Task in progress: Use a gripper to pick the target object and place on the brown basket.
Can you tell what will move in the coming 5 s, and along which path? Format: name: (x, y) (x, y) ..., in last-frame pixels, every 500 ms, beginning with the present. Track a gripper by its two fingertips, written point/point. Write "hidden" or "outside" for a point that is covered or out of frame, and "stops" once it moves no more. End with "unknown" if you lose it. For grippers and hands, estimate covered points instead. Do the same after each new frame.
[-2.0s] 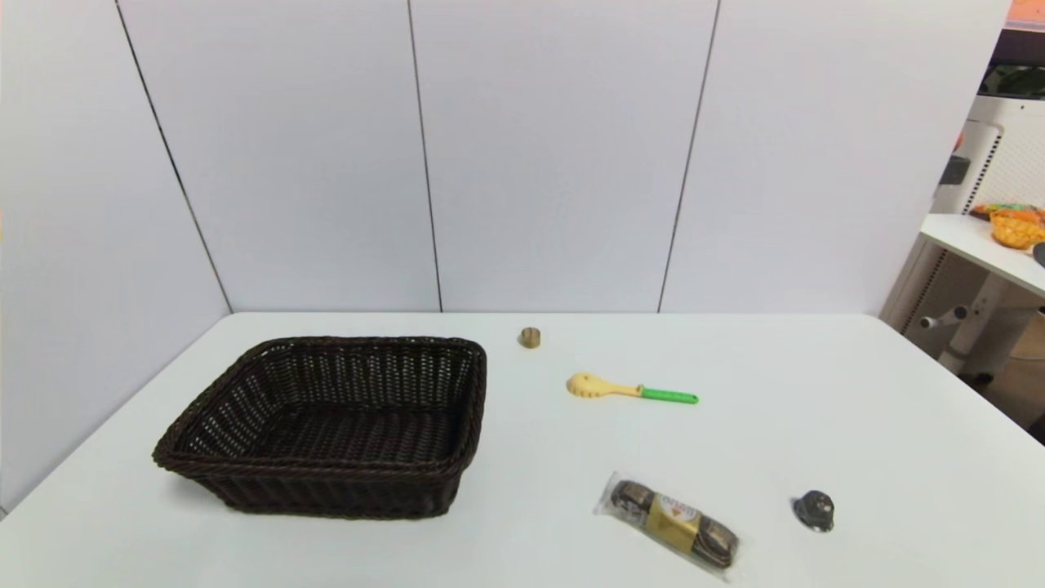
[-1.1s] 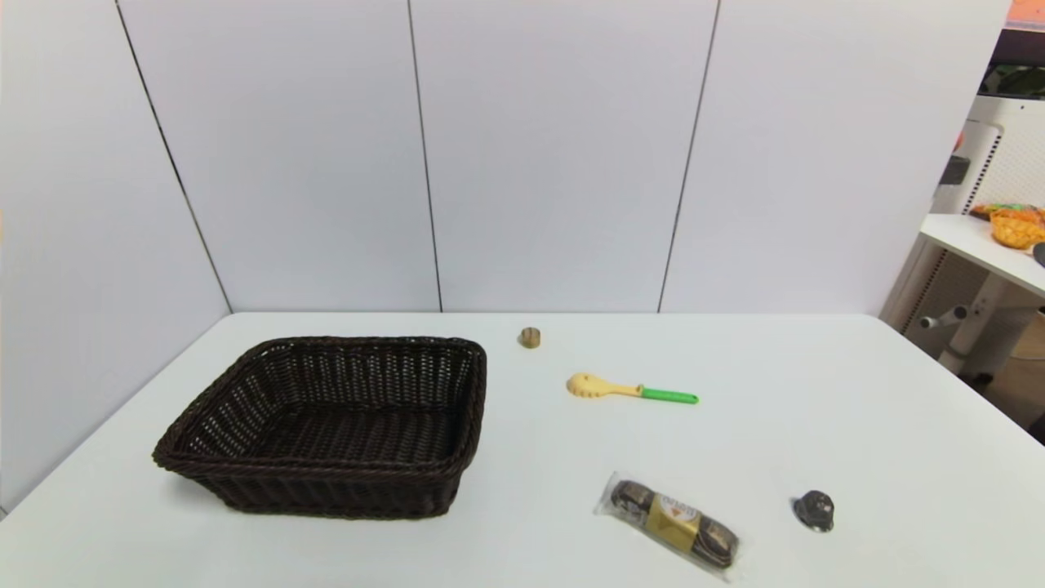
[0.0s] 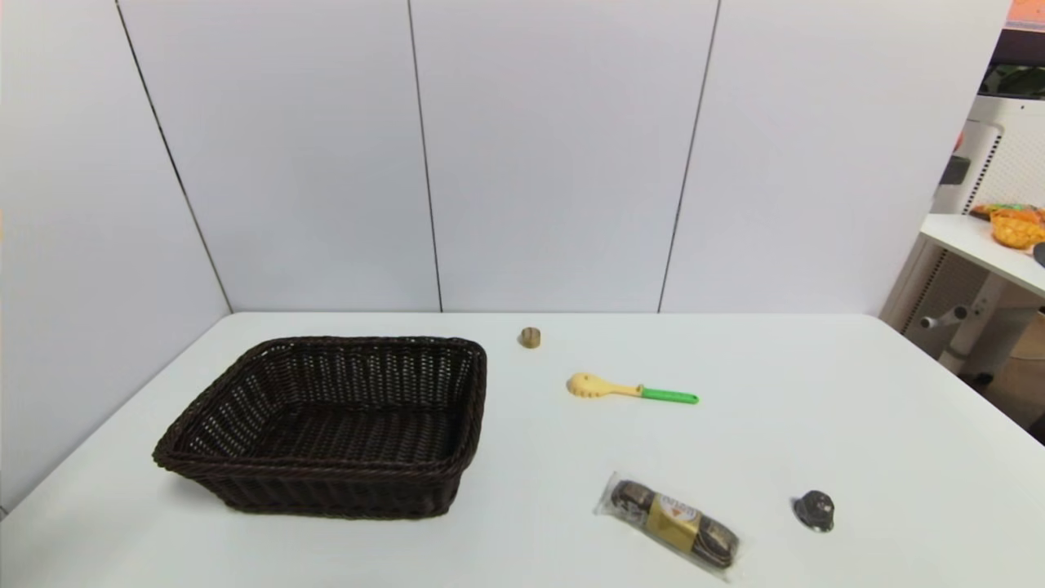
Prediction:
robot's left gripper: outside outside (549, 81)/(639, 121) (594, 203)/(661, 245) (551, 253)/(605, 288) (522, 272)/(572, 304) (518, 288)/(567, 316) (517, 297)/(565, 324) (512, 304)/(559, 330) (509, 310)/(556, 336) (514, 313)/(553, 335)

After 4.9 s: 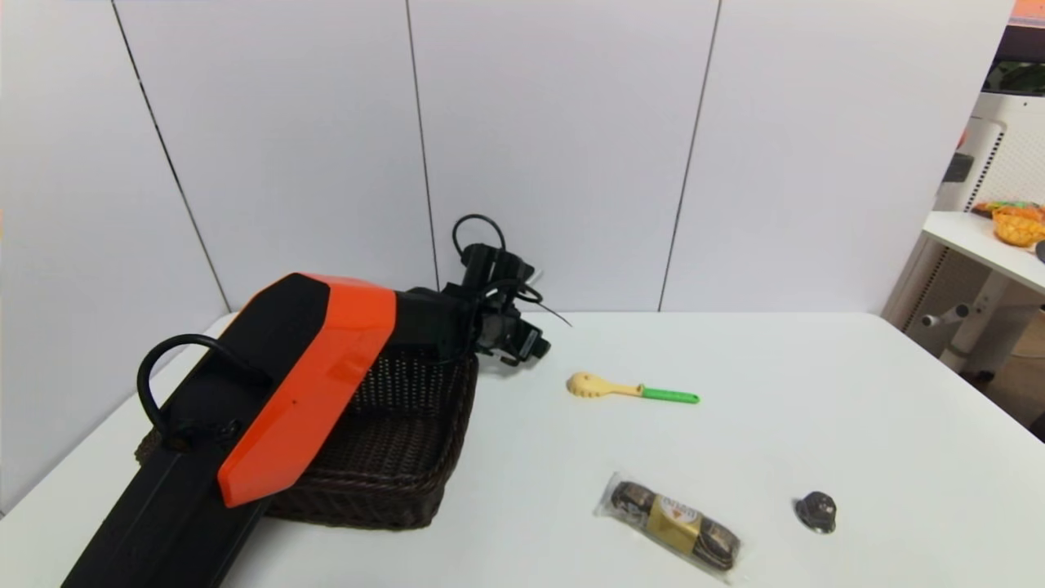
small round brown striped object: hidden hidden hidden hidden (309, 216) (284, 326) (310, 401) (309, 421) (305, 434) (300, 446) (300, 446)
robot's left gripper: (510, 310)/(556, 335) (525, 321)/(545, 332) (528, 291)/(542, 298) (482, 195)/(500, 202) (325, 188)/(348, 195) (280, 311)/(303, 318) (302, 363)/(329, 373) (295, 344)/(353, 366) (102, 255)/(207, 275) outside/(55, 517) outside

